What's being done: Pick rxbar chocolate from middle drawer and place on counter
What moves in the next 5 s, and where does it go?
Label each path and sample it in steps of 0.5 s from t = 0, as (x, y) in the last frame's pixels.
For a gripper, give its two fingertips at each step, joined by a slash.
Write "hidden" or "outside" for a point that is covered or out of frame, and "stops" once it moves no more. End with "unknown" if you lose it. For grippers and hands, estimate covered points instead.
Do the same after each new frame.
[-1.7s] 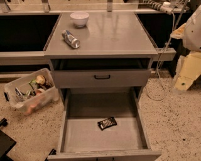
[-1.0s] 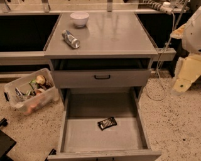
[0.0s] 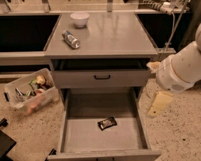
yellow two-finger gripper: (147, 65)/(149, 117) (143, 68)/(147, 118) (141, 72)/(144, 121) (136, 86)/(137, 132) (128, 95)/(129, 138) (122, 100)/(123, 140) (120, 101)/(121, 140) (116, 103)/(118, 139) (112, 104)/(115, 138) (109, 105)/(112, 137) (108, 105)/(110, 136)

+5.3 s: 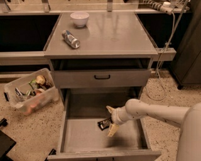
yellow two-finger gripper: (107, 107)/(109, 136) (106, 108)/(108, 135) (106, 108)/(108, 135) (104, 112)/(106, 130) (103, 119)/(104, 123) (103, 120)/(104, 122) (103, 120)/(104, 122) (103, 119)/(104, 124) (103, 116)/(103, 129) (105, 109)/(107, 133) (105, 108)/(107, 134)

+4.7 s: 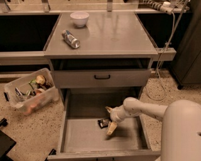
black chocolate rxbar: (107, 123) (107, 123) (107, 123) (107, 122) (107, 122) (107, 121) (106, 117) (105, 113) (104, 103) (103, 89) (101, 77)
yellow two-finger gripper: (106, 107)/(108, 135) (105, 109)/(107, 134) (105, 111)/(106, 133) (103, 116)/(103, 127) (103, 117)/(103, 126) (102, 115)/(102, 124) (101, 111)/(101, 121) (100, 106)/(100, 117) (99, 96)/(99, 107) (97, 82)/(98, 93) (95, 70)/(96, 82)

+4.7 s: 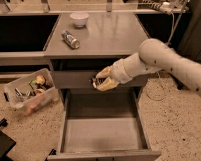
black chocolate rxbar: (102, 84) (101, 74) (99, 64) (98, 53) (98, 38) (98, 35) (98, 32) (100, 39) (100, 46) stops
yellow two-finger gripper: (96, 77)/(97, 88) (95, 66)/(96, 79) (93, 56)/(95, 70) (92, 44)/(94, 58) (90, 30)/(94, 43) (91, 28)/(93, 40) (92, 26)/(93, 36) (95, 33)/(95, 42) (95, 39)/(94, 48) stops

